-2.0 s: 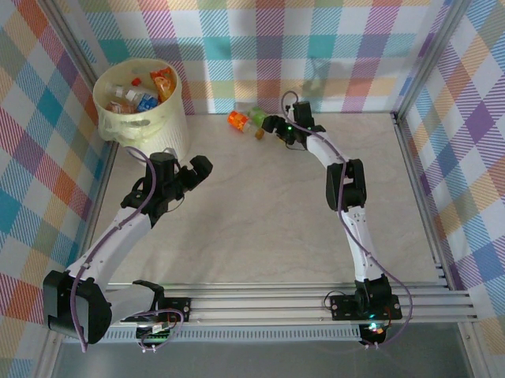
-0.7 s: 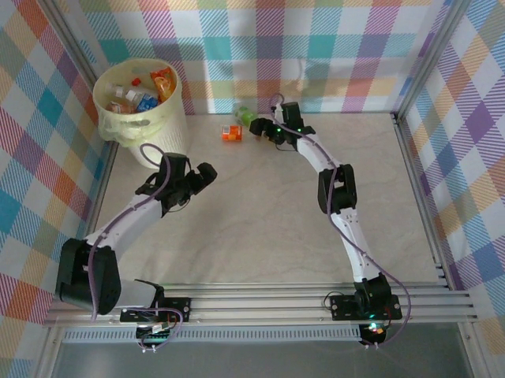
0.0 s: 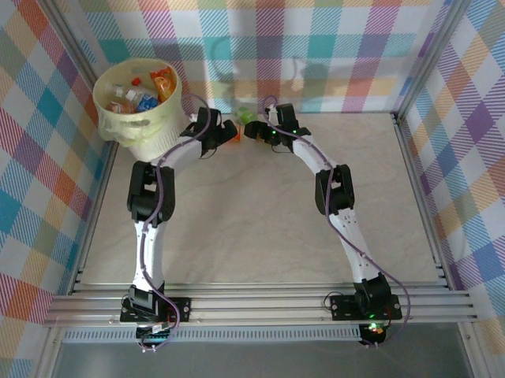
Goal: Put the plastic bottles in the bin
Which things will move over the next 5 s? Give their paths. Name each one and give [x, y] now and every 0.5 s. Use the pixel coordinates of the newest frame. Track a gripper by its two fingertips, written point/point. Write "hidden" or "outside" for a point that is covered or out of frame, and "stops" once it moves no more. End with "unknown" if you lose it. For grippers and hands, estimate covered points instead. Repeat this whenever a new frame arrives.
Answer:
orange-label plastic bottle: [239, 135] [240, 135] [241, 143] [251, 176] [257, 185] [252, 183] [220, 159] [149, 103] [122, 73] hidden hidden
robot's left gripper: [210, 143]/[231, 131] [218, 127]/[238, 118] [221, 140]/[240, 133] [228, 173]/[249, 169] [237, 192]/[258, 198] [239, 199]/[254, 205] [224, 182]/[241, 183] [138, 133]/[156, 124] [132, 96]/[148, 86] [135, 89]/[146, 70] [137, 83]/[150, 58]
robot's right gripper: [244, 132]/[259, 137] [245, 131]/[259, 136] [247, 136]/[260, 141] [253, 156]/[266, 160] [256, 165]/[269, 172] [260, 155]/[276, 165] [270, 160]/[288, 168] [270, 152]/[286, 157] [272, 154]/[289, 157] [275, 158]/[293, 160] [276, 159]/[295, 161]

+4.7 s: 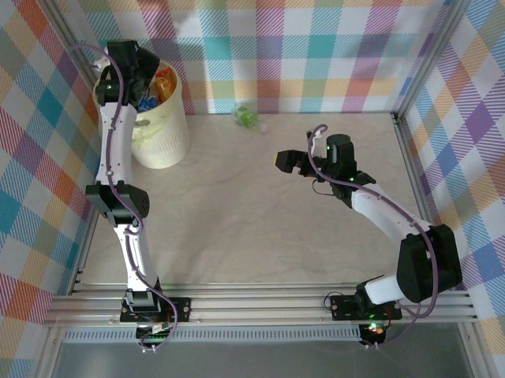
green-label plastic bottle: [249, 119] [249, 119] [249, 119] [249, 119] [249, 119] [249, 119] [249, 119] [248, 119] [247, 121] [246, 126] [242, 142]
robot's left gripper: [136, 83]/[147, 60] [140, 82]/[154, 57] [155, 89]/[170, 67] [170, 122]/[187, 106] [181, 174]/[197, 157] [180, 177]/[196, 161] [183, 183]/[199, 166] [185, 184]/[200, 167] [185, 184]/[200, 167] [184, 185]/[201, 168] [193, 184]/[204, 167]
robot's right gripper: [276, 157]/[294, 159] [277, 159]/[295, 161] [278, 158]/[297, 164] [270, 144]/[290, 149] [257, 130]/[275, 135] [252, 118]/[270, 122] [251, 119]/[266, 126] [251, 123]/[264, 129] [251, 128]/[261, 132] [251, 137]/[256, 139] [256, 152]/[261, 153]

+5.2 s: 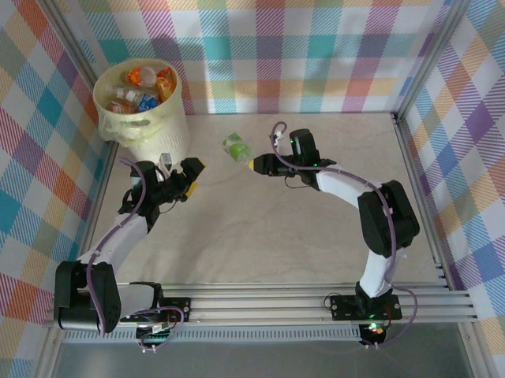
green-label plastic bottle: [238, 150] [206, 177] [204, 181] [179, 157] [149, 125] [129, 102] [127, 97] [133, 106] stops
robot's left gripper: [197, 182]/[206, 165] [200, 177]/[208, 161] [203, 172]/[207, 163] [168, 164]/[177, 153] [123, 129]/[133, 116] [104, 89]/[114, 74] [98, 90]/[106, 74] [101, 100]/[115, 73] [102, 133]/[118, 108] [113, 202]/[131, 178] [134, 212]/[156, 196]
robot's right gripper: [251, 165]/[256, 166] [224, 190]/[227, 189] [221, 194]/[226, 193] [225, 191]/[239, 186] [238, 191]/[255, 188] [244, 185]/[263, 180] [249, 186]/[269, 182] [253, 187]/[274, 182] [299, 172]/[327, 170] [345, 186]/[372, 193] [337, 184]/[362, 186]

